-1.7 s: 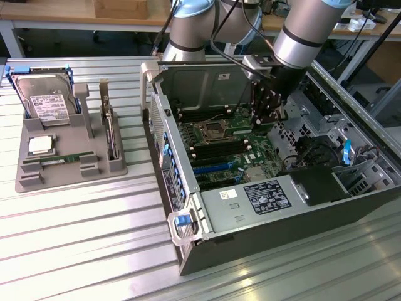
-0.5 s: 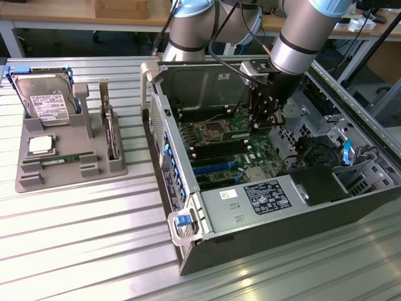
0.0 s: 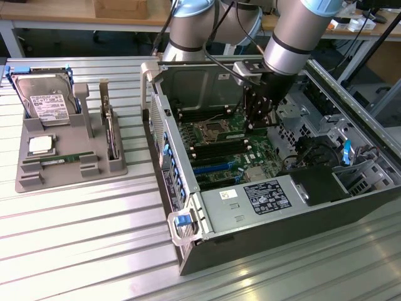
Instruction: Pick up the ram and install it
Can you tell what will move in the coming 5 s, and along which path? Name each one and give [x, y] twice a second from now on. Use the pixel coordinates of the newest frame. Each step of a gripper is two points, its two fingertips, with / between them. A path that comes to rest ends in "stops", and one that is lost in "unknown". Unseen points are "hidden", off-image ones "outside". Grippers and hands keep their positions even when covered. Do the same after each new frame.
green RAM stick: [241, 134] [233, 136] [228, 139] [226, 142] [224, 144] [223, 146] stops
gripper: [246, 131]/[246, 132] [236, 132]/[236, 133] [232, 135]/[232, 136] [231, 139]/[231, 140] [229, 141]/[229, 142] [228, 142]/[229, 143] [228, 144]/[229, 145] stops

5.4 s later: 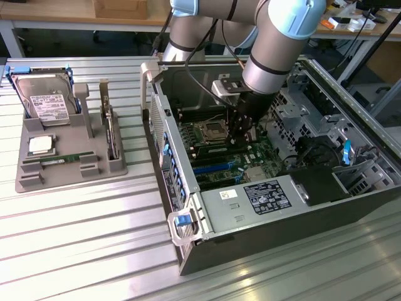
gripper: [230, 146]/[230, 146] [230, 146]/[230, 147] [230, 146]/[230, 147] [230, 146]/[230, 147] [229, 146]/[230, 149] [228, 143]/[230, 146] [234, 144]/[234, 144] [248, 142]/[248, 142] [256, 141]/[256, 141] [263, 137]/[263, 137] [267, 131]/[268, 131]

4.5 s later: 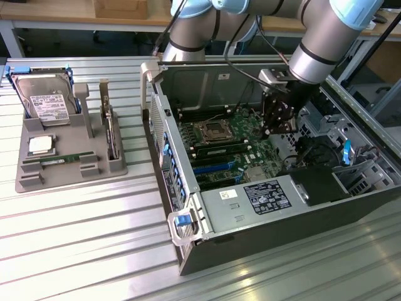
gripper: [263, 137]/[263, 137] [267, 131]/[268, 131] [270, 127]/[270, 127] [274, 127]/[274, 127] [274, 127]/[274, 127] [270, 128]/[270, 128] [259, 130]/[259, 130] [253, 135]/[253, 135] [250, 140]/[250, 140] [248, 142]/[248, 142] [250, 139]/[250, 139]

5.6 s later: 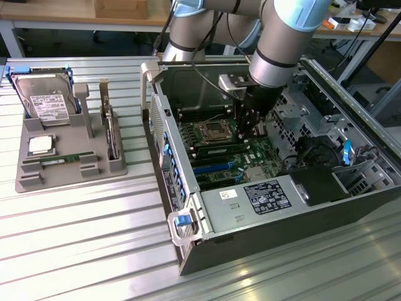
gripper: [237, 141]/[237, 141] [218, 143]/[218, 143] [205, 147]/[205, 147] [205, 146]/[205, 146] [211, 143]/[211, 143] [227, 141]/[227, 141] [244, 138]/[244, 138] [261, 135]/[261, 136] [269, 131]/[269, 131] [274, 123]/[274, 123] [274, 123]/[274, 123]

